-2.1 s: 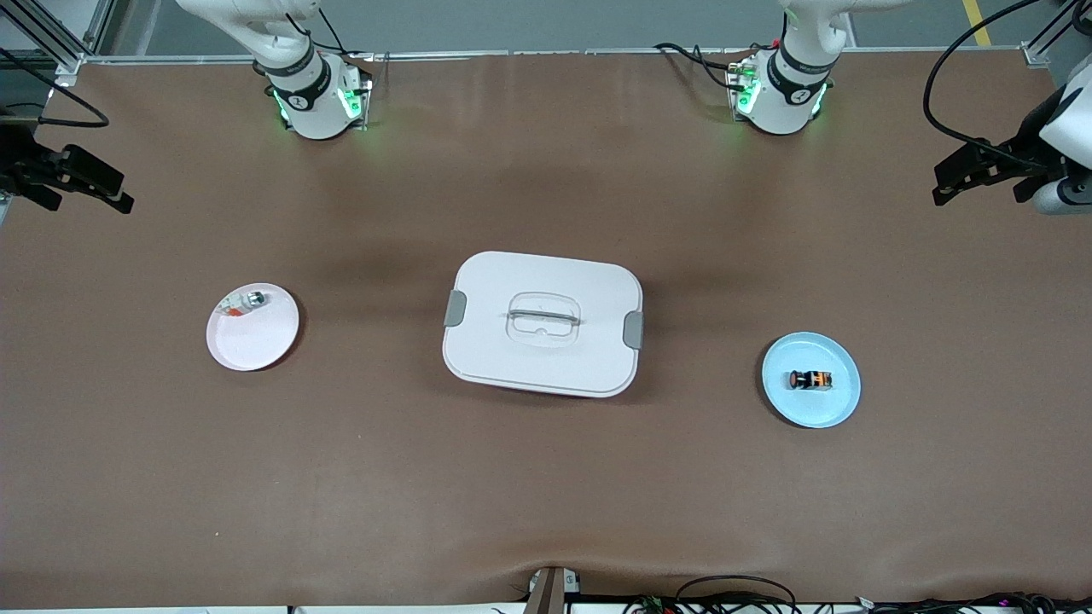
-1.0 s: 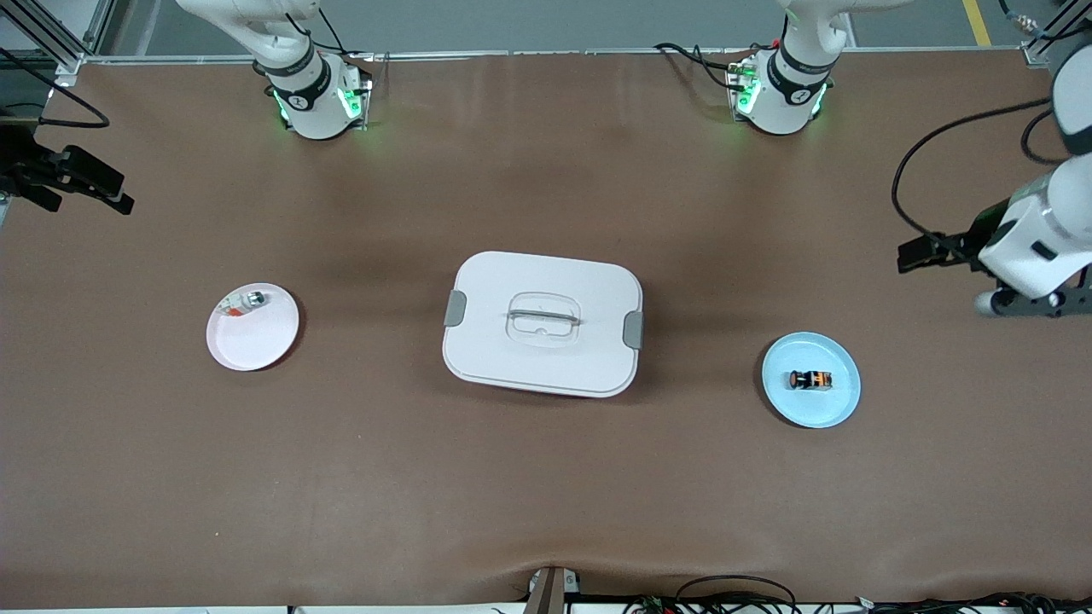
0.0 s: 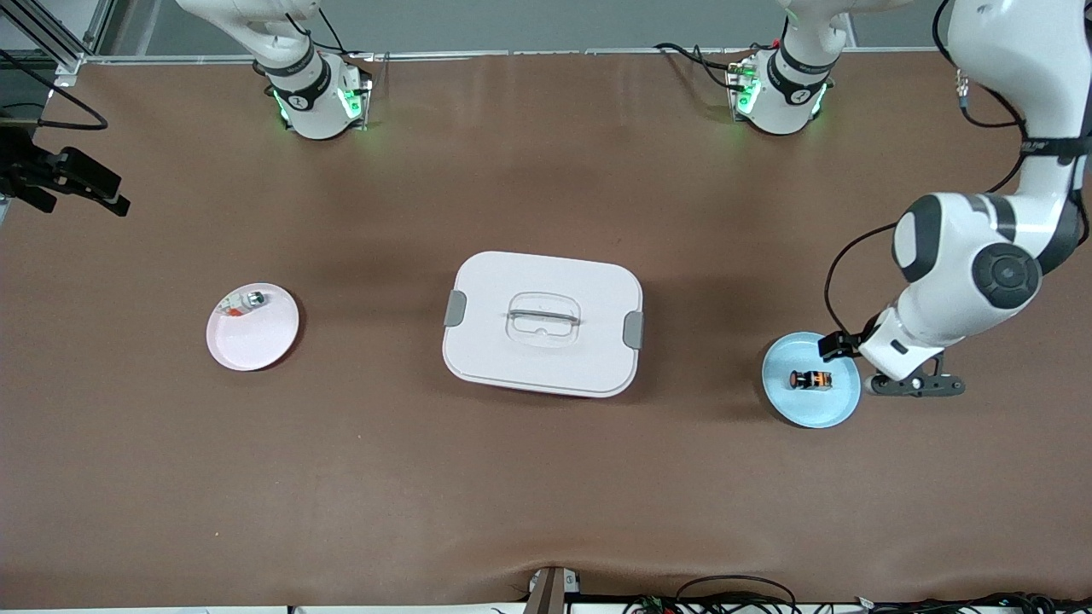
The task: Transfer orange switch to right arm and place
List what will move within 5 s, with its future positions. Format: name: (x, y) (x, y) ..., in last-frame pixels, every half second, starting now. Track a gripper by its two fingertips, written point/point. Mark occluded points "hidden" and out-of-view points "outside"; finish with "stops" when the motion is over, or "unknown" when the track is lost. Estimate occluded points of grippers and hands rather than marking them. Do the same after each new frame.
orange and black switch: (810, 380) (810, 380) (810, 380) hidden hidden hidden hidden hidden (543, 307) (502, 290) (475, 274)
robot's left gripper: (828, 357)/(880, 358) (801, 377)/(850, 380) (793, 380)/(839, 383) (786, 381)/(827, 383) (792, 385)/(827, 387) (787, 371)/(826, 371) (730, 364)/(766, 354) (635, 349)/(666, 325) (543, 326)/(565, 293) (473, 311)/(483, 272) (469, 305)/(472, 266)
robot's right gripper: (57, 207)/(124, 210) (57, 207)/(124, 210) (57, 207)/(125, 210) (57, 207)/(125, 210) (57, 207)/(125, 210) (53, 207)/(121, 211) (57, 221)/(123, 225) (65, 237)/(130, 241) (71, 252)/(133, 255) (99, 272)/(156, 272) (185, 258)/(224, 245)

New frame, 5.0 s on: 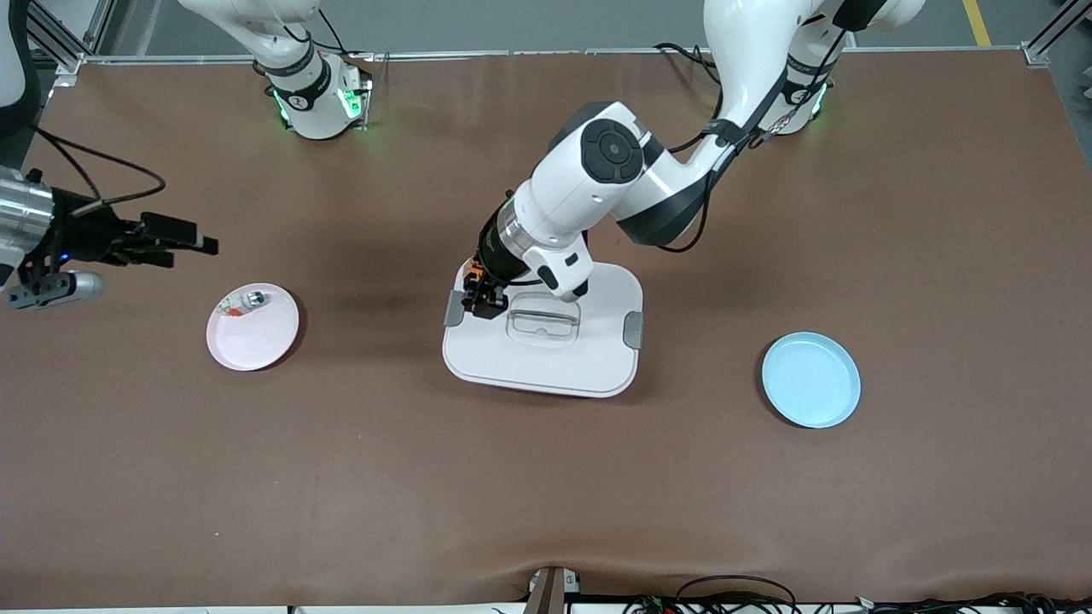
orange and black switch: (476, 275) (468, 264) (462, 261) (455, 259) (455, 256) (454, 256) (454, 256) (454, 257) (455, 264) (442, 274) (428, 284)
robot's left gripper: (469, 307)/(472, 268) (465, 295)/(465, 254) (458, 293)/(458, 252) (450, 293)/(450, 253) (447, 291)/(448, 251) (447, 290)/(447, 250) (447, 291)/(448, 251) (449, 293)/(449, 253) (450, 295)/(451, 255) (451, 295)/(452, 255) (461, 311)/(460, 258)
robot's right gripper: (178, 260)/(219, 247) (259, 257)/(286, 238) (315, 251)/(336, 229) (367, 250)/(392, 233) (402, 261)/(427, 249) (426, 266)/(453, 255) (434, 264)/(462, 252) (437, 266)/(463, 254) (448, 274)/(469, 264) stops

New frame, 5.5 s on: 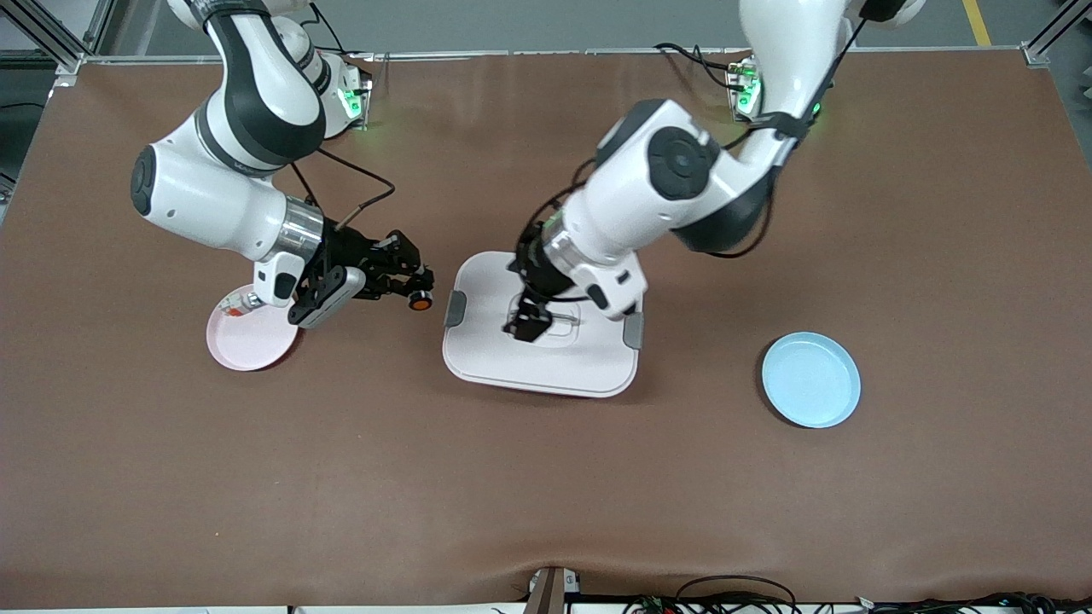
orange and black switch: (415, 293) (359, 298) (298, 303) (257, 307) (237, 312) (235, 321) (248, 329) (253, 332) stops
robot's left gripper: (507, 328)/(510, 272) (629, 370)/(645, 315) (740, 400)/(773, 354) (846, 384)/(896, 351) (904, 356)/(965, 333) (965, 290)/(1040, 277) (958, 232)/(1035, 222) (957, 214)/(1034, 205) (956, 214)/(1034, 205) (949, 214)/(1026, 206) (935, 213)/(1011, 207)
robot's right gripper: (415, 291)/(432, 278) (356, 299)/(372, 281) (291, 311)/(303, 290) (240, 317)/(248, 295) (228, 324)/(235, 304) (223, 332)/(230, 312) (238, 340)/(244, 321) (248, 343)/(254, 324) (251, 344)/(256, 326) (243, 355)/(255, 315) (225, 342)/(243, 298)

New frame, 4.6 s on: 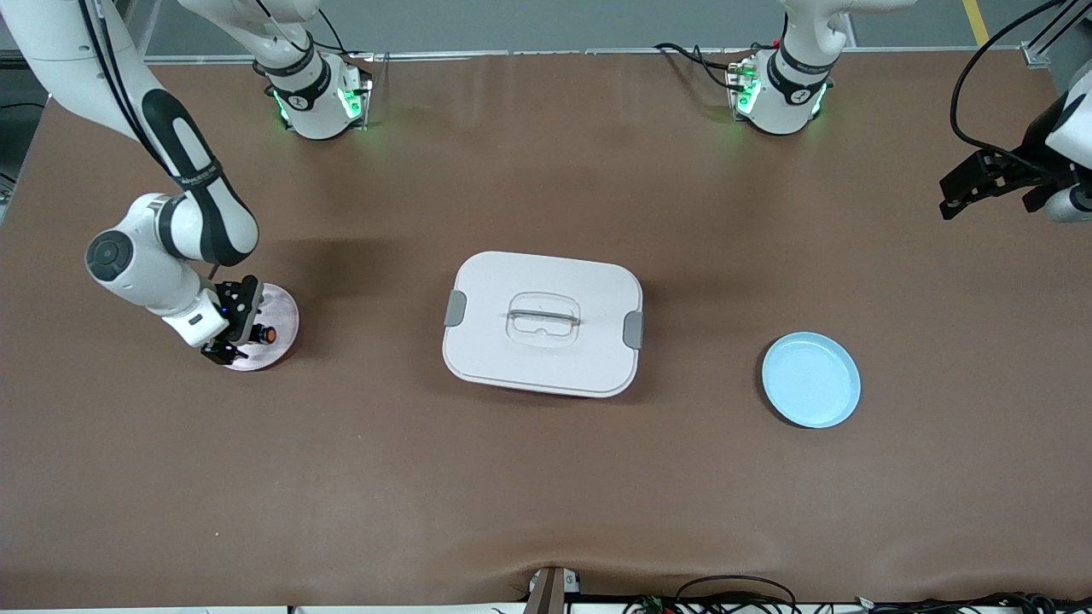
robot's left gripper: (946, 214)/(1023, 206) (932, 212)/(1007, 207) (928, 212)/(1003, 208) stops
robot's right gripper: (241, 355)/(253, 314) (218, 334)/(239, 290) (172, 311)/(202, 266) (162, 272)/(210, 239) (151, 247)/(209, 232) (134, 248)/(195, 237) (132, 247)/(193, 242) (95, 240)/(161, 241) (82, 231)/(148, 233) (71, 226)/(138, 228) (59, 216)/(128, 220)

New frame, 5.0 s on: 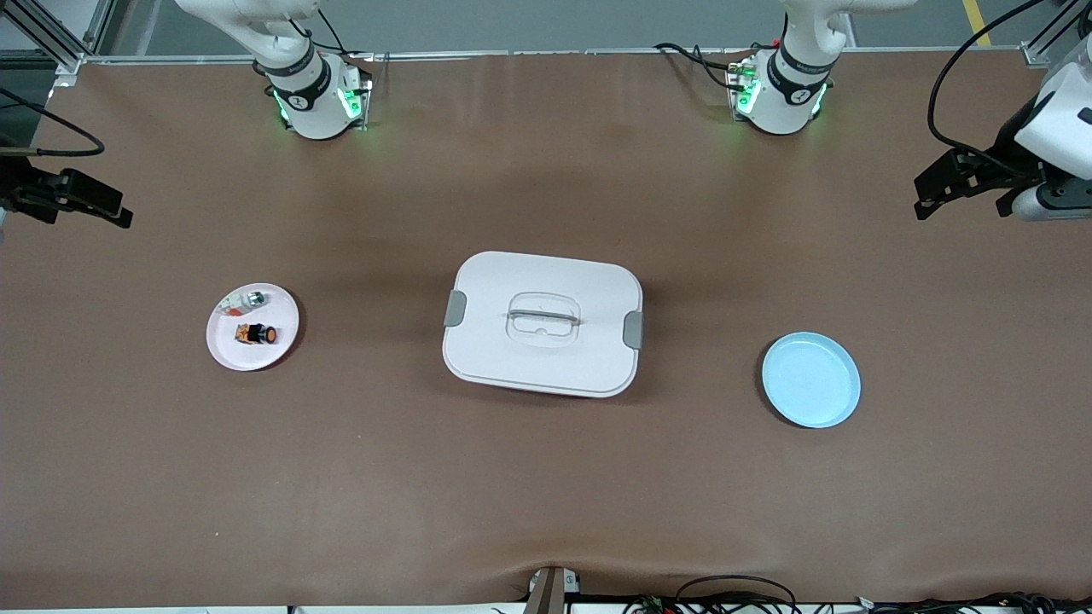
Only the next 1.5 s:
robot's right gripper: (59, 217)/(128, 221) (67, 206)/(135, 209) (70, 202)/(137, 205) (78, 205)/(143, 207)

